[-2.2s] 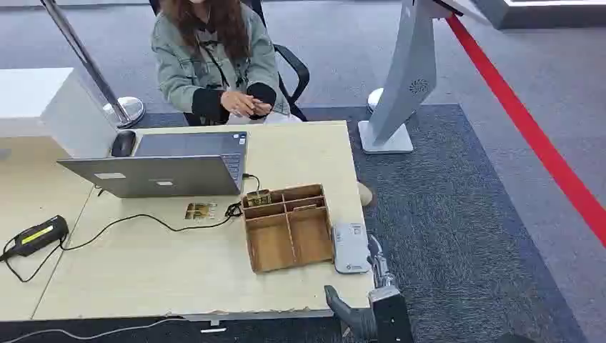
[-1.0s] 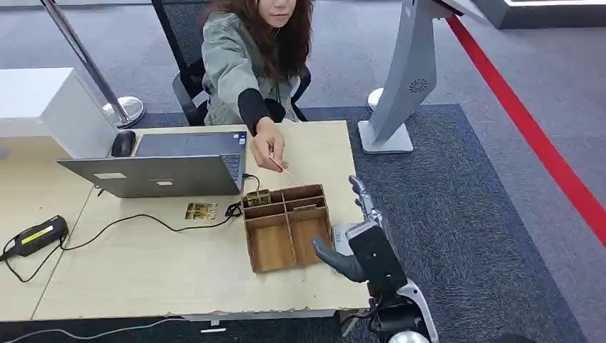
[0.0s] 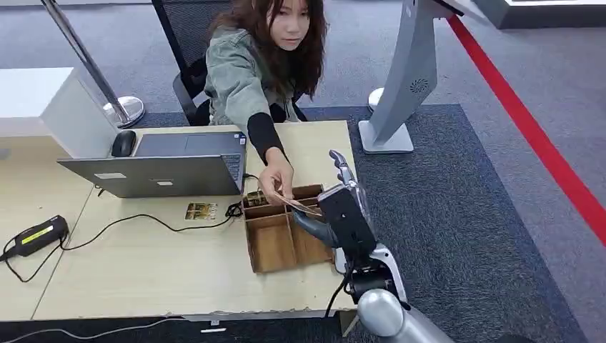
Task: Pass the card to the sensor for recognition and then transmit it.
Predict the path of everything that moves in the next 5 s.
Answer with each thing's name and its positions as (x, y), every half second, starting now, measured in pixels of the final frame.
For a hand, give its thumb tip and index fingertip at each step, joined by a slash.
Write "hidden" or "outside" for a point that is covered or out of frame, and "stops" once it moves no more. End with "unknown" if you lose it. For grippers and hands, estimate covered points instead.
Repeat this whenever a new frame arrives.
yellow printed card: (299, 206) (309, 190) (310, 200) (333, 214) (378, 253) (366, 276) (351, 279) (349, 278) (353, 277) (355, 277) (358, 276)
robot hand: (294, 212)/(332, 153) (310, 196)/(309, 184) (316, 204)/(313, 195) (338, 223)/(335, 212) (377, 265)/(380, 252) (368, 287)/(369, 273) (353, 289)/(355, 275) (351, 289)/(354, 273) (355, 287)/(357, 273) (357, 287)/(359, 272) (360, 285)/(362, 271)
human hand on the left: (289, 197)/(282, 203) (298, 190)/(296, 197) (287, 164)/(288, 171) (263, 71)/(264, 74) (247, 109)/(248, 114) (238, 118)/(239, 123) stops

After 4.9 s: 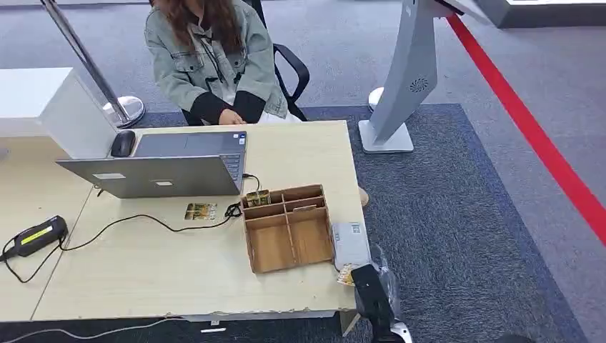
yellow printed card: (357, 277) (363, 273) (377, 264) (380, 210) (368, 173) (348, 156) (328, 139) (298, 124) (245, 102) (239, 115) hidden
robot hand: (359, 286)/(361, 272) (364, 281)/(366, 268) (376, 272)/(378, 259) (380, 218)/(381, 205) (368, 182)/(368, 169) (348, 164)/(347, 151) (327, 147)/(325, 134) (309, 146)/(310, 124) (301, 188)/(320, 124) (316, 241)/(334, 161) (311, 241)/(320, 169)
human hand on the left: (240, 117)/(241, 123) (240, 117)/(241, 123) (240, 117)/(241, 123) (238, 111)/(246, 110) (251, 111)/(263, 107) (276, 118)/(287, 113) (300, 126)/(311, 119) (284, 122)/(294, 116) (238, 99)/(237, 106) (230, 108)/(230, 115) (232, 110)/(230, 120)

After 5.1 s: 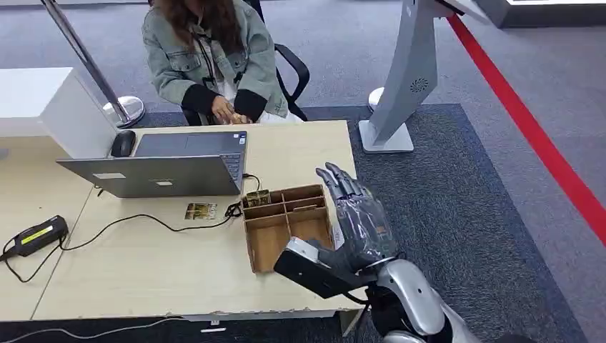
robot hand: (310, 242)/(317, 171) (299, 231)/(305, 174) (300, 228)/(304, 177) (301, 225)/(302, 180) (301, 223)/(301, 182) (301, 225)/(302, 184) (300, 226)/(303, 187) (299, 224)/(300, 186) (301, 224)/(306, 189) (304, 224)/(310, 190) (307, 223)/(312, 190)

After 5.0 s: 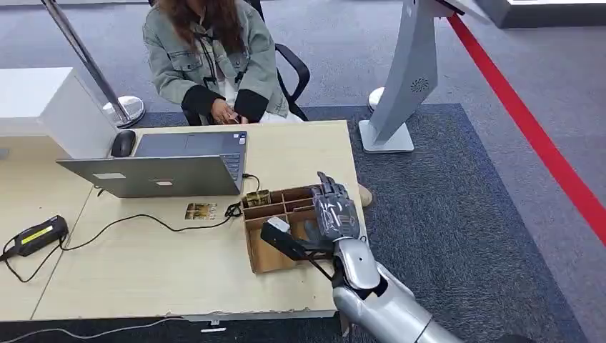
robot hand: (307, 223)/(312, 190) (303, 223)/(307, 190) (305, 220)/(306, 194) (307, 218)/(306, 198) (310, 217)/(308, 200) (311, 215)/(309, 199) (309, 214)/(305, 186) (309, 214)/(302, 180) (307, 215)/(303, 184) (304, 218)/(301, 179) (302, 223)/(298, 169)

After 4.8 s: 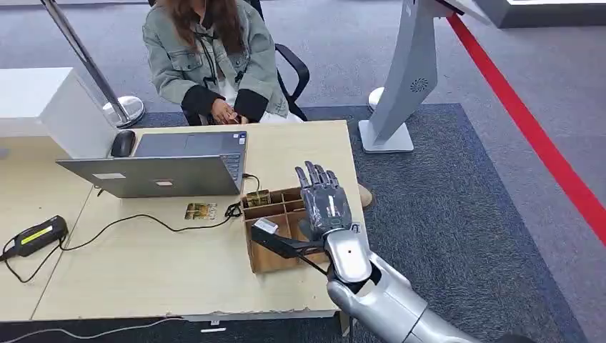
robot hand: (302, 223)/(298, 169) (302, 223)/(298, 171) (302, 224)/(297, 175) (303, 222)/(298, 177) (304, 221)/(298, 177) (304, 220)/(298, 180) (304, 219)/(298, 185) (304, 218)/(300, 190) (304, 217)/(301, 193) (304, 216)/(301, 195) (305, 214)/(303, 202)

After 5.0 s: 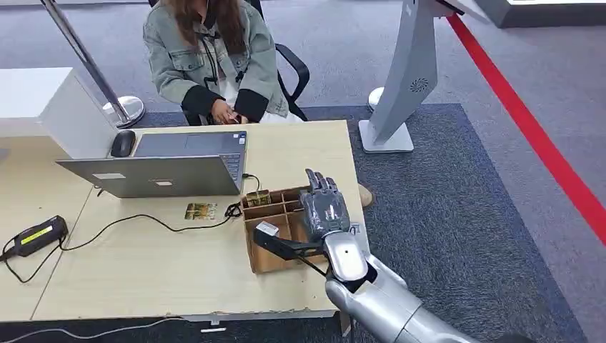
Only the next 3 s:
yellow printed card: hidden hidden (259, 103) (264, 111) (268, 119) hidden hidden
thin tan card: (305, 210) (305, 210) (305, 210) (306, 204) (307, 197) (316, 158) (318, 135)
robot hand: (305, 214)/(303, 202) (305, 214)/(303, 202) (305, 214)/(303, 203) (306, 207)/(303, 198) (308, 199)/(303, 192) (318, 159)/(313, 150) (322, 139)/(317, 130)
human hand on the left: (234, 114)/(234, 121) (234, 114)/(234, 121) (227, 78)/(229, 87) (252, 106)/(249, 128) (276, 134)/(269, 170) (311, 153)/(316, 163) (312, 127)/(314, 135)
human hand on the right: (239, 117)/(235, 122) (239, 117)/(235, 122) (255, 96)/(249, 101) (264, 106)/(256, 110) (273, 116)/(262, 118) outside outside

